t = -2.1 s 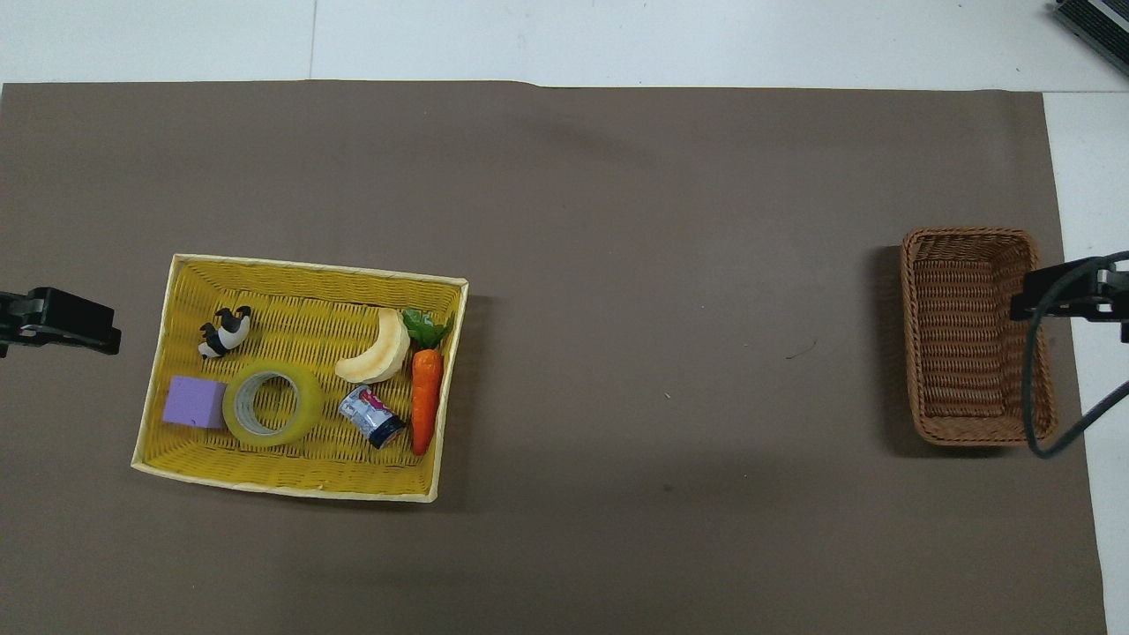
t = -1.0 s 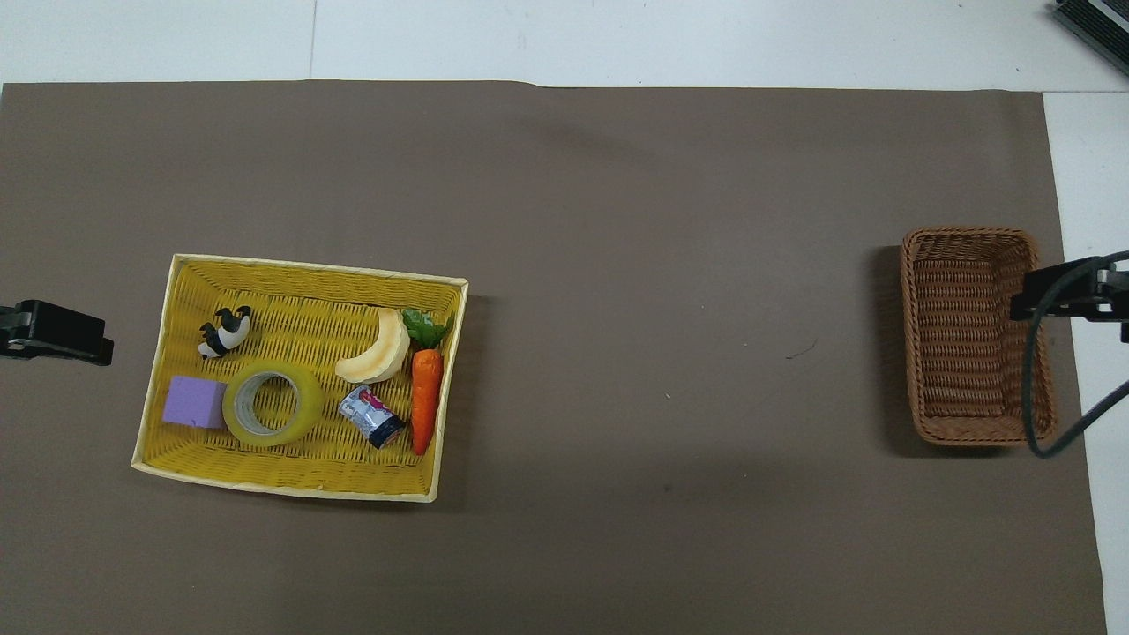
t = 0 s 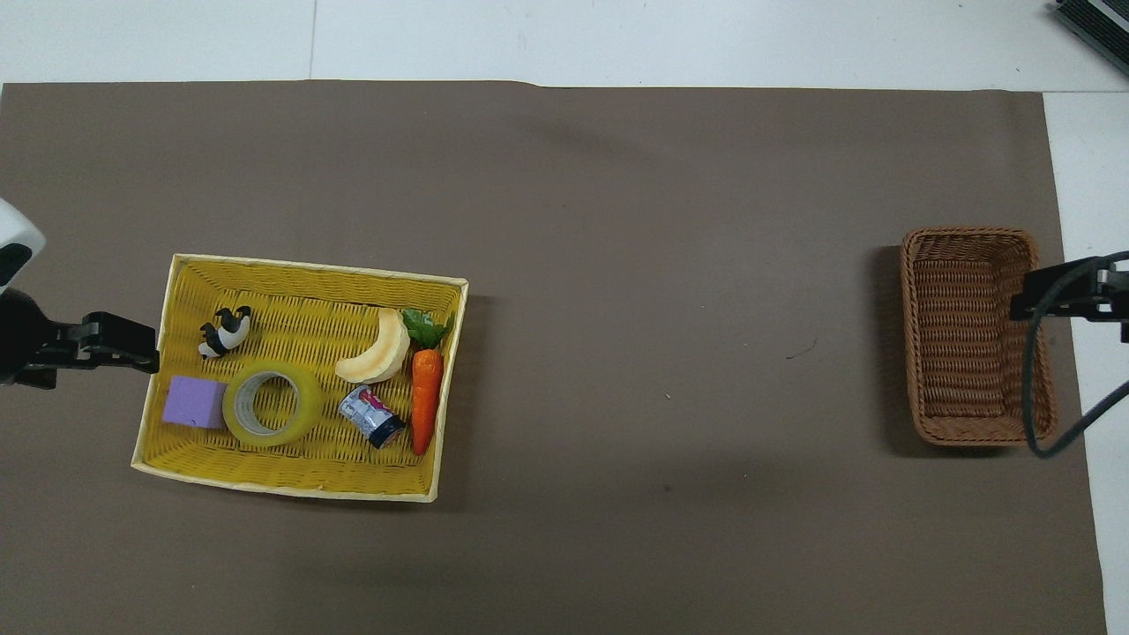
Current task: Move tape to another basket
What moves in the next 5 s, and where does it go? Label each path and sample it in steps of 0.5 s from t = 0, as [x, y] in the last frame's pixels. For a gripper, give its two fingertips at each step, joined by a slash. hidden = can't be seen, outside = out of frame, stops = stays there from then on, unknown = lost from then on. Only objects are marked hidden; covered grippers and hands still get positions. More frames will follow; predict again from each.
yellow tape roll: [272, 404] [272, 404] [272, 404] [272, 404] [272, 404] [272, 404] [272, 404] [272, 398] [271, 386] [249, 364] [202, 344]
robot's left gripper: [147, 360]/[49, 376] [187, 365]/[98, 389] [223, 375]/[148, 409] [268, 395]/[213, 432] [283, 412]/[234, 447] [276, 409]/[231, 444] [265, 415]/[229, 444] [259, 427]/[246, 437] [242, 397]/[228, 406] [209, 368]/[191, 374] [158, 347]/[138, 349]

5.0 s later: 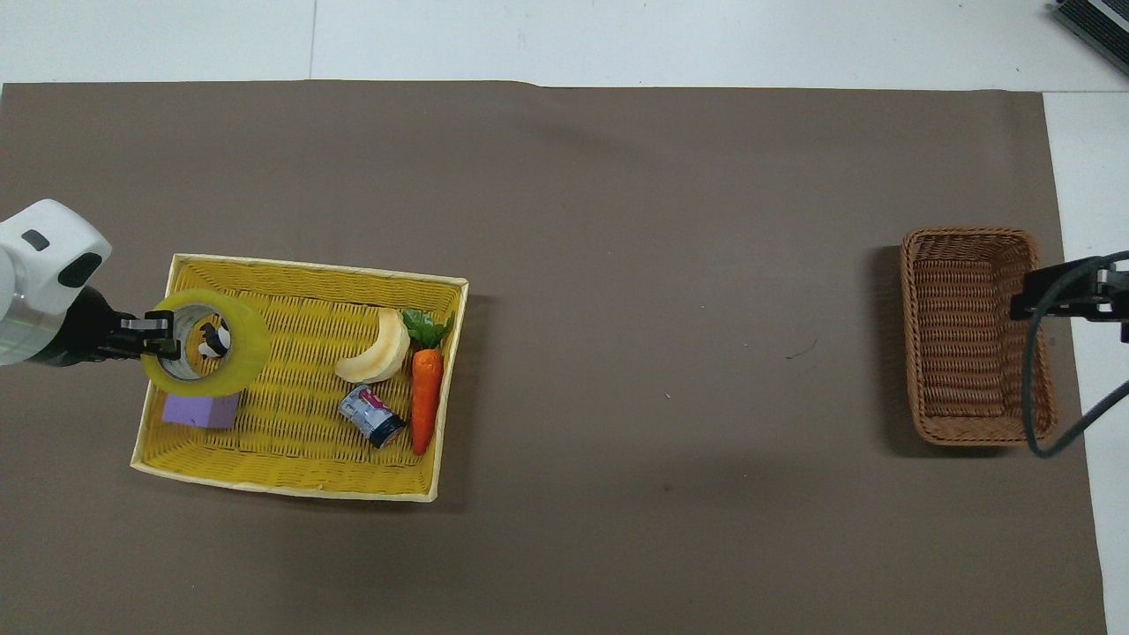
yellow tape roll: [205, 344] [129, 347] [124, 348] [200, 356] [311, 370] [397, 375] [525, 365] [663, 351] [715, 346] [712, 348] [707, 366]
robot's left gripper: [159, 347]/[140, 349] [84, 352]/[61, 353] [88, 352]/[65, 352] [183, 354]/[160, 354] [302, 381]/[278, 381] [456, 390]/[434, 397] [586, 373]/[564, 384] [673, 363]/[651, 374] [669, 359]/[647, 370] [667, 364]/[645, 375] [661, 382]/[640, 393]
robot's right gripper: [1127, 329]/[1020, 308] [1127, 329]/[1020, 308] [1127, 329]/[1020, 308] [1127, 329]/[1020, 308] [1127, 329]/[1020, 308] [1127, 329]/[1020, 308] [1127, 329]/[1020, 308] [1127, 329]/[1020, 308] [1127, 329]/[1020, 308] [1104, 334]/[998, 318] [975, 333]/[890, 325]

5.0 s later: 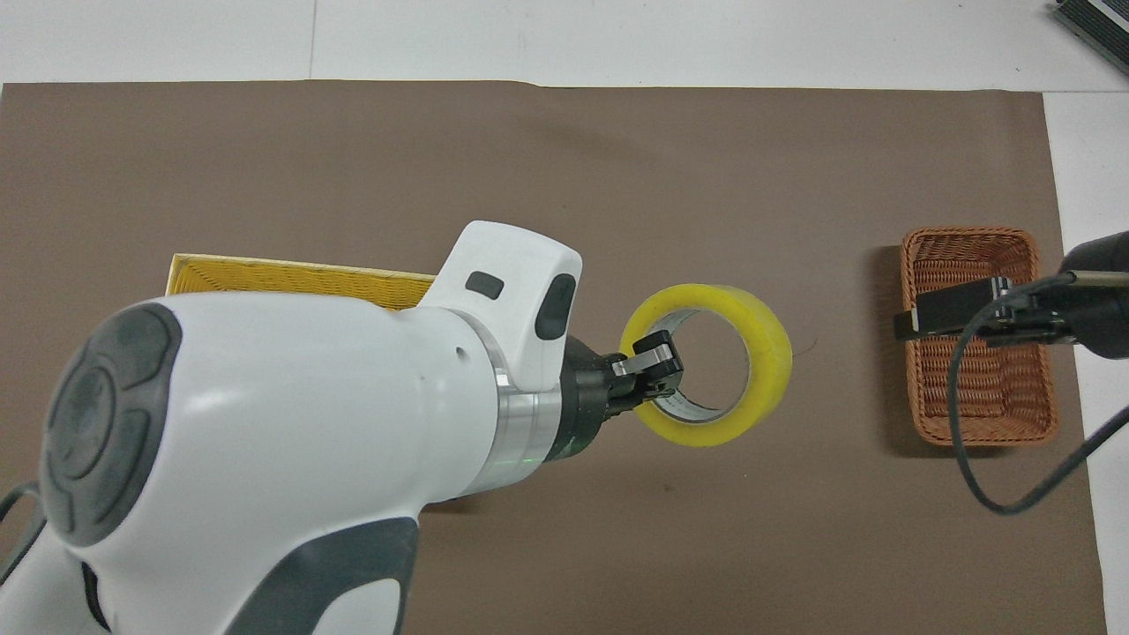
yellow tape roll: [707, 365] [699, 381] [729, 365] [755, 344] [768, 336] [843, 302] [897, 298] [970, 300] [974, 315] [969, 328] [970, 327]
robot's left gripper: [662, 381]/[640, 392] [664, 392]/[644, 402] [704, 361]/[685, 371] [717, 359]/[697, 369] [732, 349]/[694, 369] [683, 345]/[596, 394] [509, 277]/[434, 330] [332, 255]/[251, 286] [313, 262]/[226, 288] [230, 267]/[138, 281] [92, 310]/outside
robot's right gripper: [978, 333]/[892, 326] [886, 336]/[818, 328] [824, 344]/[759, 345] [814, 342]/[769, 344] [820, 338]/[785, 335] [900, 313]/[870, 304] [1021, 310]/[993, 292] [1028, 311]/[1006, 298] [1020, 335]/[1001, 327] [1027, 336]/[996, 328] [1063, 270]/[1006, 263]

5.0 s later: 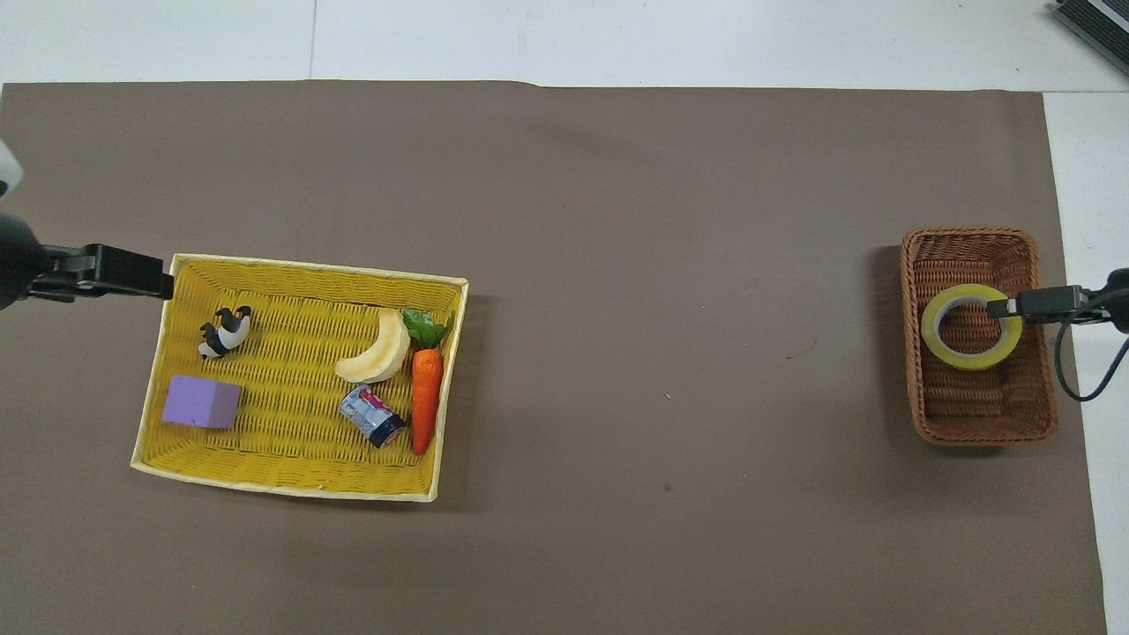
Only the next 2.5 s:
robot's left gripper: [94, 310]/outside [65, 316]/outside stops
robot's right gripper: [1064, 272]/[1008, 266] [1020, 252]/[941, 240] [1028, 279]/[938, 255] outside/[1041, 303] outside/[1040, 316] outside/[1047, 338]

